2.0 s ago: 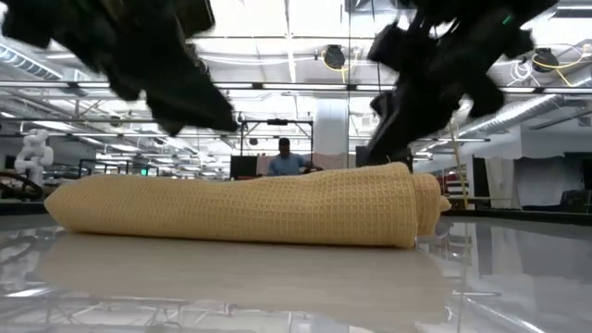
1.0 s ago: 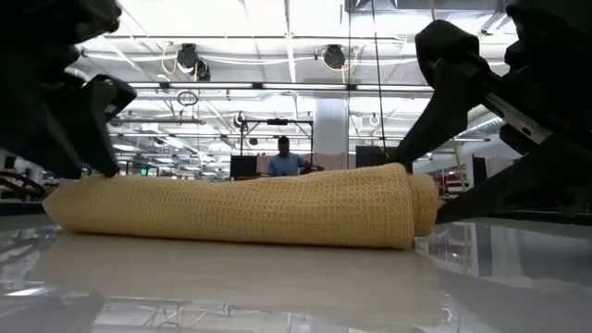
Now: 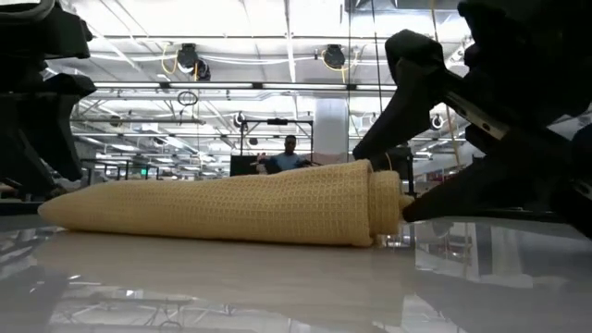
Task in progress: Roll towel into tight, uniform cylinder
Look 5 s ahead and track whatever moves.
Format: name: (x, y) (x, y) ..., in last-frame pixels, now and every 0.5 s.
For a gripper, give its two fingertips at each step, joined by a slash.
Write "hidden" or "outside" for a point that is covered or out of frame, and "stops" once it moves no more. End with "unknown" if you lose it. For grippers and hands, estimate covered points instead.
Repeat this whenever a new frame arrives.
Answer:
yellow waffle-weave towel: (239, 206) (244, 204) (249, 204) (248, 206) (248, 207) (248, 207) (247, 209) (246, 211) (249, 214) (252, 200) (258, 177)
robot's left gripper: (78, 179)/(52, 191) (117, 190)/(92, 198) (110, 162)/(74, 156) (45, 167)/outside (73, 153)/outside (126, 142)/(32, 180) (117, 111)/outside (134, 184)/(39, 242) (156, 223)/(93, 259) (132, 235)/(119, 240) (140, 185)/(132, 178)
robot's right gripper: (403, 211)/(358, 158) (384, 212)/(343, 167) (421, 218)/(373, 175) (456, 220)/(396, 178) (484, 239)/(398, 179) (499, 223)/(403, 173) (520, 112)/(423, 121) (477, 201)/(390, 168) (415, 251)/(381, 217) (388, 236)/(382, 228) (378, 187)/(377, 188)

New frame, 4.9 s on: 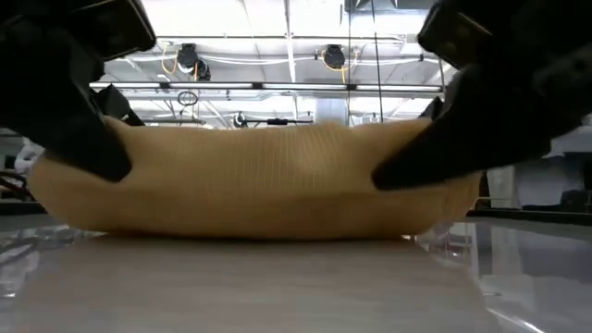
yellow waffle-weave towel: (255, 181) (270, 161) (270, 165) (261, 205) (255, 202) (257, 195) (254, 200) (253, 202) (252, 205) (262, 206) (284, 202)
robot's left gripper: (138, 181)/(132, 177) (154, 153)/(149, 147) (133, 133)/(129, 123) (139, 210)/(136, 205) (138, 225)/(137, 221) (143, 225)/(142, 221) (143, 225)/(143, 221) (161, 223)/(160, 213) (138, 170)/(125, 124) (150, 162)/(125, 153) (175, 191)/(167, 196)
robot's right gripper: (377, 183)/(375, 184) (388, 138)/(386, 142) (430, 127)/(427, 134) (406, 219)/(405, 225) (413, 186)/(408, 208) (413, 85)/(384, 103) (358, 143)/(352, 143) (343, 211)/(343, 211) (346, 235)/(346, 235) (346, 222)/(346, 222) (350, 199)/(350, 199)

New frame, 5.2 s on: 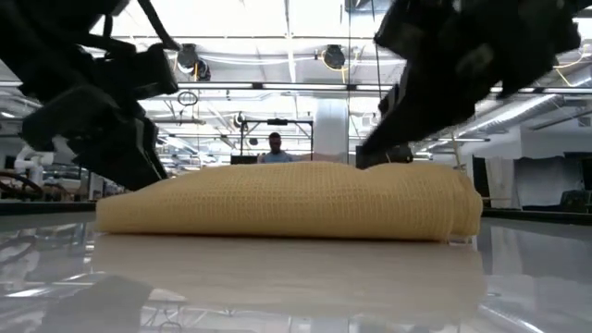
yellow waffle-weave towel: (292, 201) (303, 205) (314, 208) (332, 202) (334, 196) (334, 195) (321, 205) (314, 203) (325, 204) (327, 196) (331, 205)
robot's left gripper: (174, 196)/(168, 201) (190, 197)/(190, 200) (186, 148)/(185, 148) (224, 85)/(217, 77) (237, 195)/(234, 201) (242, 212)/(241, 218) (215, 230)/(210, 237) (173, 217)/(159, 218) (222, 206)/(211, 211) (199, 246)/(185, 247) (188, 250)/(175, 249)
robot's right gripper: (363, 157)/(363, 157) (341, 173)/(341, 173) (363, 224)/(363, 224) (374, 174)/(374, 174) (391, 148)/(391, 148) (399, 49)/(399, 49) (385, 215)/(385, 215) (409, 241)/(409, 241) (427, 232)/(427, 232) (435, 201)/(435, 201) outside

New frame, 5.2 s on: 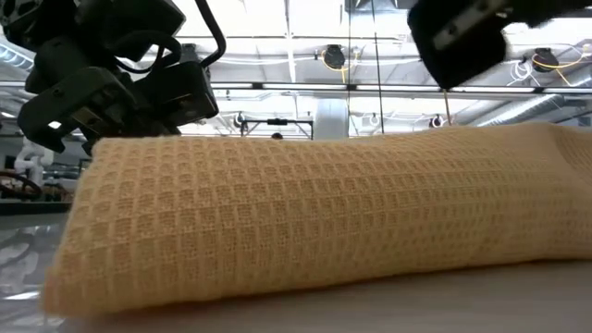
yellow waffle-weave towel: (333, 211) (333, 211) (333, 209) (330, 203) (324, 200) (304, 206) (291, 207) (264, 185) (217, 176) (191, 176) (188, 176)
robot's left gripper: (190, 248)/(177, 247) (192, 247)/(180, 247) (189, 183)/(172, 176) (174, 22)/outside (233, 0)/outside (264, 144)/(225, 152) (258, 209)/(261, 243) (210, 190)/(208, 193) (162, 109)/(160, 108) (138, 141)/(135, 140) (136, 142)/(133, 142)
robot's right gripper: outside (472, 25)/(471, 25) (570, 137)/(534, 141) outside/(501, 127) (484, 205)/(416, 176) (403, 216)/(375, 203) (369, 205)/(361, 202) (417, 75)/(391, 82) (453, 77)/(392, 88) (370, 173)/(329, 143) (374, 193)/(325, 161)

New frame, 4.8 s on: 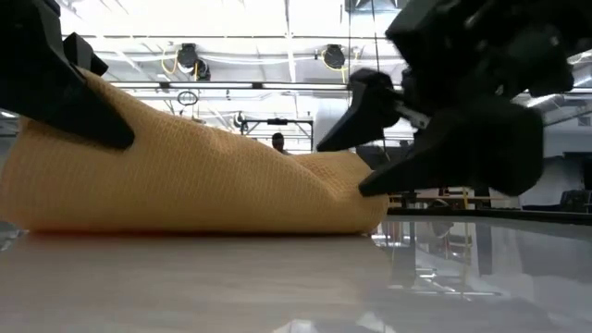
yellow waffle-weave towel: (188, 176) (186, 176) (215, 168) (263, 171) (310, 185) (319, 161) (314, 179) (321, 215) stops
robot's left gripper: (136, 142)/(133, 142) (138, 141)/(135, 140) (134, 152)/(131, 153) (184, 136)/(183, 136) (174, 171)/(172, 169) (168, 151)/(164, 145) (145, 152)/(140, 144) (147, 251)/(144, 246) (144, 256)/(140, 251) (154, 256)/(151, 251) (162, 255)/(160, 251)
robot's right gripper: (362, 189)/(322, 153) (350, 229)/(314, 187) (330, 221)/(325, 217) (419, 128)/(417, 131) (464, 173)/(461, 178) (527, 107)/(520, 116) outside outside (557, 112)/(490, 153) outside/(522, 44) outside/(441, 135)

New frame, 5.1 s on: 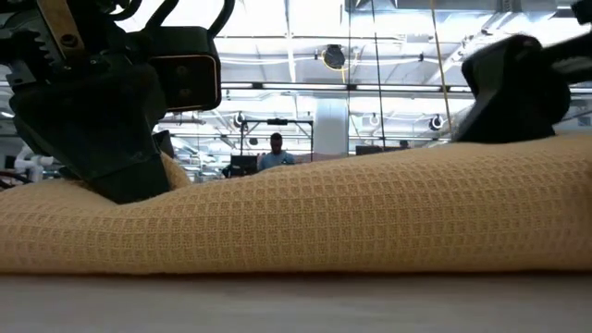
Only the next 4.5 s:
yellow waffle-weave towel: (324, 215) (324, 220) (319, 212) (314, 205) (312, 206) (311, 207) (321, 205) (347, 174) (351, 166) (371, 153)
robot's left gripper: (162, 255)/(160, 251) (163, 256)/(161, 251) (189, 239)/(184, 224) (146, 164)/(105, 107) (161, 53)/outside (160, 149)/outside (178, 239)/(114, 253) (155, 164)/(147, 160) (171, 179)/(165, 167) (165, 161)/(158, 146)
robot's right gripper: outside/(446, 159) outside/(461, 237) outside/(474, 279) outside/(500, 302) (530, 318)/(505, 305) (529, 318)/(504, 305) (528, 317)/(504, 305) (530, 237)/(508, 232) (578, 232)/(554, 239) outside

